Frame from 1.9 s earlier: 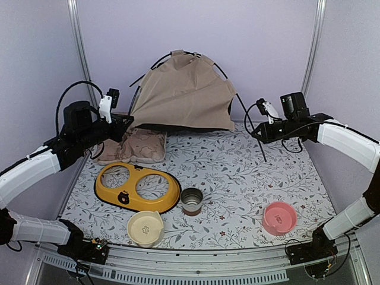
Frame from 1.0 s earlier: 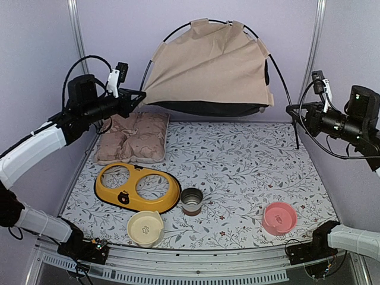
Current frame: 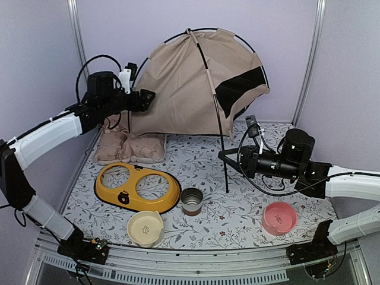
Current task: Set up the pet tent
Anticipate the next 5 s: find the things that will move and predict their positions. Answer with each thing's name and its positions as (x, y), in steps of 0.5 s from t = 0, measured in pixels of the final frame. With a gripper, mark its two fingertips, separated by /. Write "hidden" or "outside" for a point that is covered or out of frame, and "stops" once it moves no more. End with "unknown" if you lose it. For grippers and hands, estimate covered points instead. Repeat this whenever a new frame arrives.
beige pet tent: (196, 88) (200, 78) (198, 75) (194, 75) (192, 75) (191, 74) (192, 73) (193, 71) (194, 71) (190, 71) (191, 70)
robot's left gripper: (138, 92)/(155, 95) (109, 69)/(128, 70) (171, 131)/(185, 142) (191, 133)/(206, 145) (198, 130)/(214, 141) (198, 121)/(218, 133) (207, 119)/(216, 125) (208, 123)/(208, 123) (202, 135)/(202, 135) (195, 131)/(206, 138) (190, 124)/(207, 134)
robot's right gripper: (220, 154)/(220, 154) (220, 140)/(220, 140) (205, 136)/(205, 136) (203, 134)/(203, 134) (203, 133)/(203, 133) (204, 128)/(204, 128) (203, 127)/(203, 127) (204, 127)/(204, 127) (205, 126)/(205, 126) (197, 125)/(198, 126) (198, 118)/(198, 119)

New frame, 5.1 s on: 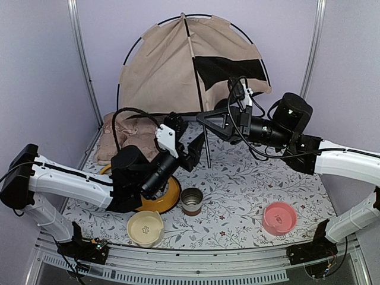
beige pet tent: (191, 70) (192, 65) (191, 65) (191, 65) (192, 64) (192, 67) (191, 72) (188, 82) (188, 91) (187, 97) (182, 98)
robot's left gripper: (189, 123)/(207, 133) (194, 114)/(212, 122) (203, 106)/(214, 110) (205, 105)/(215, 109) (210, 104)/(217, 107) (212, 111)/(212, 111) (205, 130)/(205, 130) (200, 145)/(200, 145) (200, 161)/(200, 161) (197, 179)/(197, 179) (194, 185)/(194, 185)
robot's right gripper: (199, 117)/(198, 117) (201, 107)/(200, 108) (199, 108)/(199, 109) (199, 107)/(199, 108) (201, 106)/(200, 107) (201, 107)/(200, 108) (198, 122)/(198, 123) (200, 143)/(200, 143) (204, 148)/(204, 148) (202, 139)/(202, 139) (197, 135)/(197, 135)

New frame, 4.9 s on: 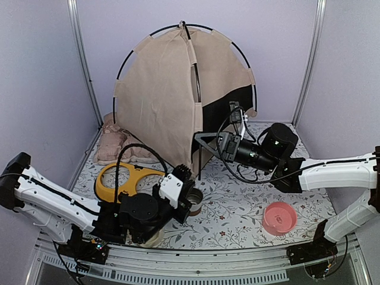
beige pet tent: (182, 98) (181, 98) (181, 98) (177, 121) (178, 125) stops
robot's left gripper: (194, 184)/(194, 184) (194, 186)/(194, 186) (194, 186)/(194, 187) (195, 190)/(195, 190) (194, 192)/(194, 192) (193, 192)/(193, 192) stops
robot's right gripper: (197, 135)/(197, 135) (196, 133)/(196, 133) (196, 133)/(196, 133) (195, 135)/(196, 135) (198, 138)/(198, 139) (199, 140)/(199, 140) (198, 142)/(198, 142) (198, 144)/(198, 145) (194, 144)/(194, 144) stops

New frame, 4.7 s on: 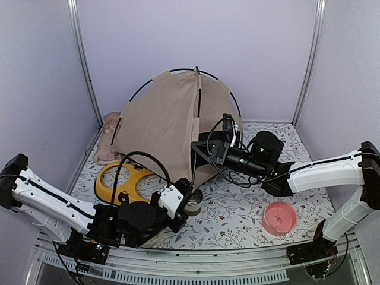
beige pet tent: (178, 126) (178, 126) (178, 127) (178, 128) (181, 130) (187, 133) (191, 132) (195, 137) (208, 133) (228, 118) (247, 106)
robot's left gripper: (193, 195)/(193, 195) (192, 195)/(192, 195) (192, 195)/(192, 195) (192, 194)/(192, 194) (191, 181)/(197, 186) (142, 101)/(158, 103) (144, 90)/(158, 93) (168, 96)/(177, 100) (185, 102)/(186, 103) (203, 69)/(204, 69) (224, 69)/(225, 69)
robot's right gripper: (193, 144)/(193, 145) (194, 145)/(194, 146) (197, 147)/(197, 147) (193, 152)/(194, 152) (196, 164)/(197, 164) (215, 154)/(216, 154) (225, 152)/(225, 152) (235, 160)/(247, 159) (238, 145)/(255, 144) (244, 102)/(267, 105) (267, 83)/(292, 89)

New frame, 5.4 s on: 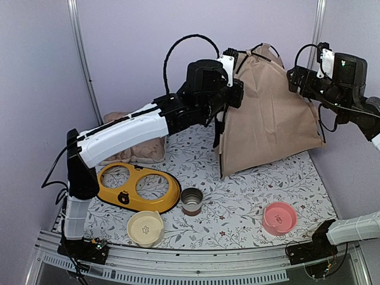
beige pet tent: (264, 114) (247, 122) (241, 129) (244, 134) (245, 133) (246, 132) (251, 123) (257, 131) stops
robot's left gripper: (236, 81)/(237, 82) (230, 91)/(231, 91) (230, 88)/(247, 88) (200, 79)/(220, 79) (163, 85)/(181, 86) (156, 86)/(173, 87) (157, 86)/(173, 88) (161, 102)/(176, 105) (162, 113)/(176, 117) (161, 116)/(175, 120) (157, 118)/(171, 121)
robot's right gripper: (288, 73)/(314, 81) (270, 84)/(293, 88) (242, 134)/(264, 135) (241, 123)/(265, 128) (245, 107)/(262, 111) (253, 103)/(255, 103) (259, 90)/(261, 90) (276, 88)/(282, 87) (273, 76)/(290, 76) (238, 110)/(254, 112) (203, 141)/(217, 145)

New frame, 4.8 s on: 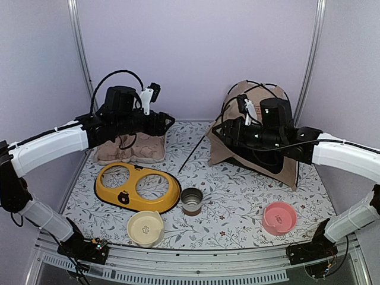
beige pet tent: (256, 133) (256, 133) (256, 133) (256, 133) (255, 133) (255, 133) (257, 128) (264, 120) (265, 115) (265, 111) (267, 109)
robot's left gripper: (159, 117)/(174, 121) (154, 119)/(168, 123) (147, 118)/(161, 122) (143, 116)/(157, 120) (143, 116)/(157, 120) (144, 117)/(158, 120) (145, 119)/(159, 123) (153, 139)/(165, 143) (168, 147)/(179, 153) (184, 144)/(194, 151) (207, 125)/(217, 132)
robot's right gripper: (213, 130)/(228, 132) (197, 145)/(210, 150) (187, 155)/(199, 160) (183, 150)/(194, 154) (182, 149)/(190, 152) (183, 151)/(190, 153) (188, 145)/(189, 145) (194, 130)/(195, 131) (195, 124)/(196, 125) (196, 109)/(196, 109) (199, 97)/(199, 98)

